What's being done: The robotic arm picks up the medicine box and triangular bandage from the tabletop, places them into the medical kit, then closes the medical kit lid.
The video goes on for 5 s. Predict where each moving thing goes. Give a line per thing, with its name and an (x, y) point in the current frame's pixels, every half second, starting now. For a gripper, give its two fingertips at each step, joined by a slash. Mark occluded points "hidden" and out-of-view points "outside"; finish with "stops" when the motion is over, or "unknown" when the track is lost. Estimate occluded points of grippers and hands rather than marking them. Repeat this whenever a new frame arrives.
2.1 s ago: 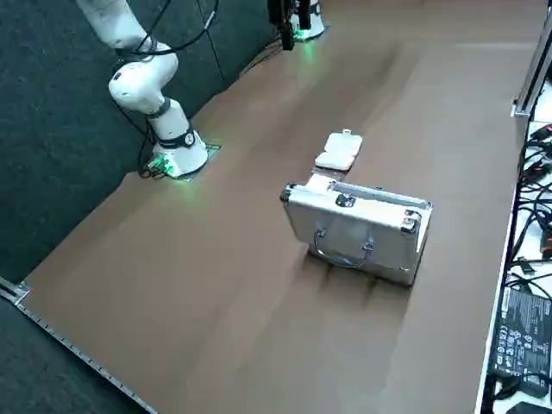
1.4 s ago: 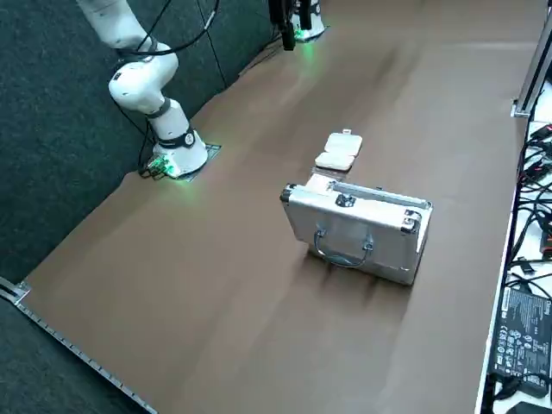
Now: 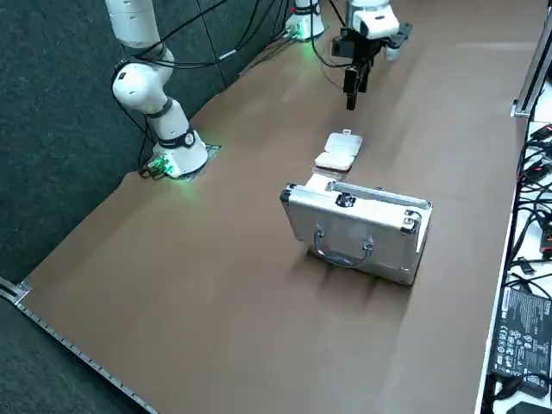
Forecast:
white plastic medicine box: (339, 151) (339, 151) (339, 151) (339, 151) (339, 152) (339, 152) (345, 144) (354, 131) (352, 142) (345, 165) (342, 182)
gripper: (352, 109)/(363, 92) (358, 119)/(371, 104) (355, 122)/(365, 110) (348, 130)/(356, 120) (344, 134)/(350, 127) (343, 137)/(346, 133) (352, 127)/(352, 127) (360, 103)/(361, 103) (357, 96)/(358, 96) (345, 133)/(346, 132) (347, 159)/(348, 159)

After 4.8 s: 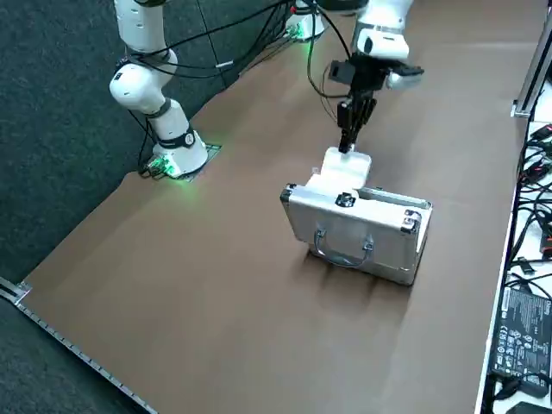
white plastic medicine box: (342, 177) (342, 187) (343, 197) (347, 201) (350, 204) stops
gripper: (346, 150)/(346, 150) (347, 163)/(348, 163) (345, 170)/(346, 170) (342, 184)/(343, 184) (340, 186)/(351, 182) (340, 184)/(354, 178) (341, 170)/(352, 158) (337, 153)/(348, 139) (337, 156)/(348, 145) (338, 160)/(347, 154) (335, 172)/(342, 168)

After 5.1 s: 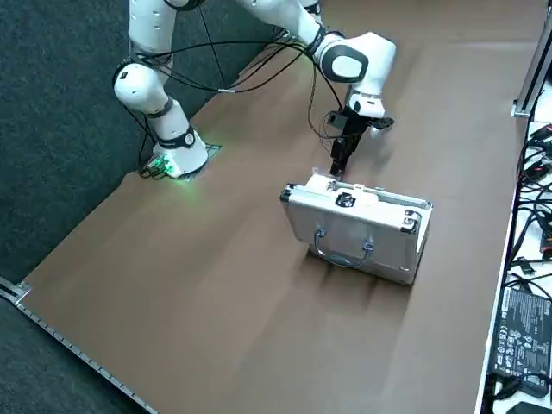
white bandage in clear wrapper: (321, 185) (320, 185) (322, 184) (333, 173) (345, 163) (361, 160) (378, 156) (392, 176) (403, 198) (396, 209) (392, 216)
gripper: (334, 173)/(341, 169) (332, 176)/(338, 173) (332, 177)/(336, 175) (334, 174)/(334, 174) (349, 142)/(349, 142) (362, 121)/(362, 121) (385, 120)/(386, 120) (403, 153)/(403, 152) (405, 168)/(405, 167) (397, 185)/(397, 185) (387, 198)/(387, 198)

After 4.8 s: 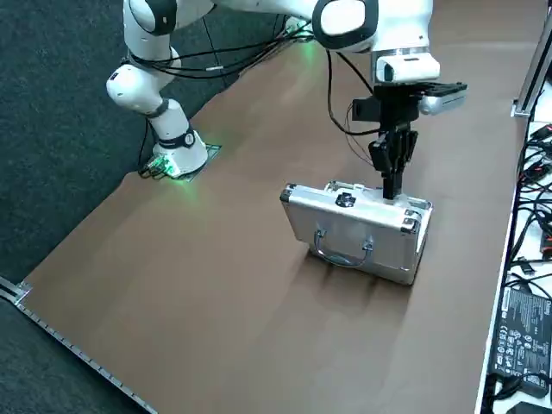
gripper: (390, 194)/(390, 194) (379, 203)/(380, 203) (374, 206)/(375, 205) (390, 206)/(393, 204) (396, 195)/(409, 187) (385, 176)/(404, 165) (362, 145)/(381, 133) (346, 155)/(355, 148) (324, 185)/(327, 181) (321, 209)/(321, 209) (328, 212)/(328, 211)

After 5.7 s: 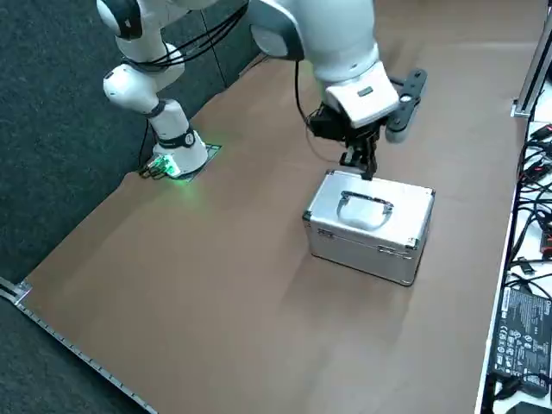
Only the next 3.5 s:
gripper: (369, 171)/(369, 171) (379, 149)/(380, 149) (376, 118)/(379, 112) (368, 81)/(380, 59) (346, 45)/(358, 23) (323, 37)/(336, 16) (295, 41)/(311, 22) (276, 45)/(296, 27)

